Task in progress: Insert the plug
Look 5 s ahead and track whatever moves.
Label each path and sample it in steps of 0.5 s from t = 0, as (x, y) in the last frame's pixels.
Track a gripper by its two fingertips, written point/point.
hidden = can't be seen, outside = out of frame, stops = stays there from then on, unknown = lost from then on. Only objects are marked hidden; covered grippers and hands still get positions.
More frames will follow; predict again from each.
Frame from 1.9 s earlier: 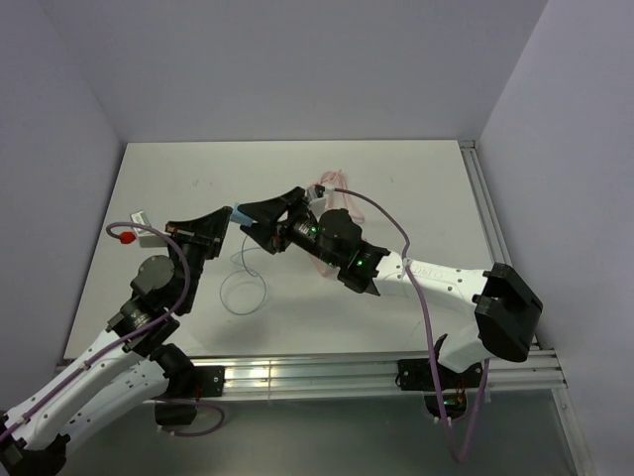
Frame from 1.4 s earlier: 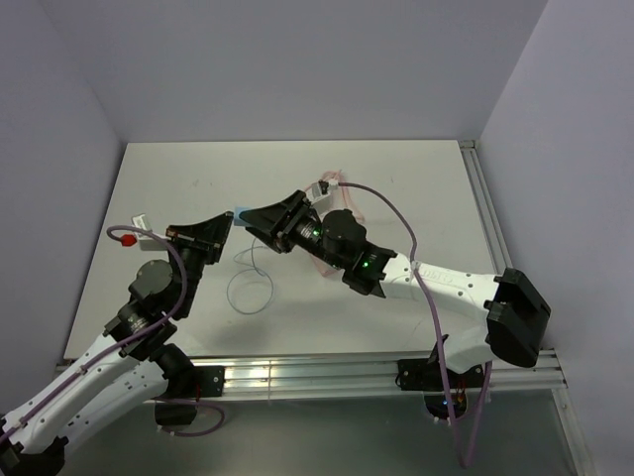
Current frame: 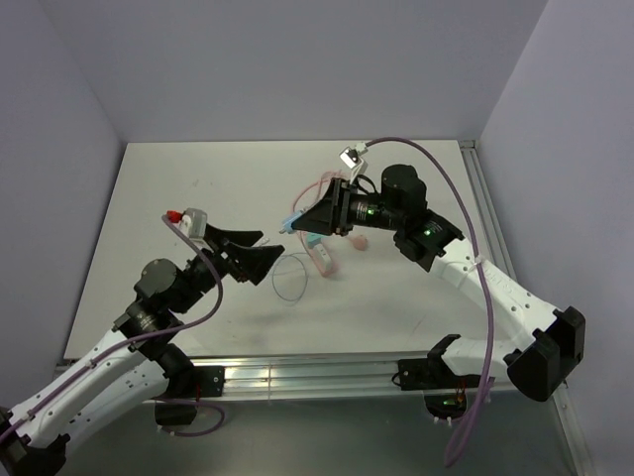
blue plug adapter: (291, 223) (285, 228) (278, 231) (275, 234) (273, 234) (265, 222) (262, 230) (267, 248) (273, 252) (276, 251) (270, 243)
robot's left gripper: (261, 232)/(282, 245) (262, 225)/(282, 248) (273, 226)/(287, 242) (277, 232)/(283, 239) (276, 235)/(282, 242) (265, 228)/(271, 233) (262, 234)/(267, 237) (267, 252)/(270, 256) (274, 255)/(276, 260) (280, 254)/(281, 259) (274, 247)/(279, 256)
robot's right gripper: (293, 223)/(301, 223) (288, 226)/(293, 232) (278, 231)/(284, 239) (276, 231)/(282, 239) (276, 236)/(283, 242) (277, 241)/(285, 246) (306, 232)/(313, 220) (298, 236)/(305, 223) (293, 253)/(291, 238) (284, 256)/(282, 248) (280, 253)/(277, 246)

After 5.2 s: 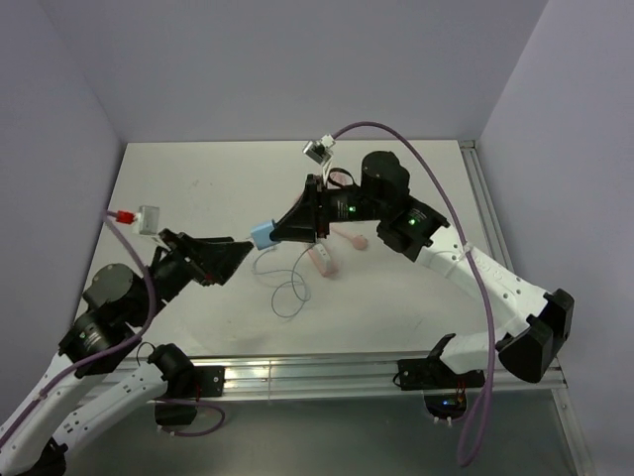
blue plug adapter: (263, 235) (277, 200) (301, 216) (304, 223) (306, 226) stops
thin light blue cable: (284, 281) (283, 276) (281, 280) (281, 280) (277, 281) (276, 282) (275, 282) (273, 283) (269, 286) stops
robot's left gripper: (233, 238)/(252, 241) (207, 235)/(229, 231) (221, 242)/(244, 239) (221, 241)/(245, 239) (221, 241)/(245, 239) (220, 241)/(244, 240) (220, 242)/(244, 240) (220, 242)/(244, 240) (225, 243)/(249, 242) (226, 245)/(250, 243) (228, 251)/(251, 247)
robot's right gripper: (270, 234)/(272, 229) (277, 199)/(287, 196) (298, 215)/(307, 211) (301, 219)/(310, 215) (302, 228)/(311, 224) (301, 230)/(310, 226) (302, 232)/(311, 228) (303, 233)/(312, 230) (303, 236)/(312, 233) (290, 242)/(316, 232) (283, 218)/(314, 208)

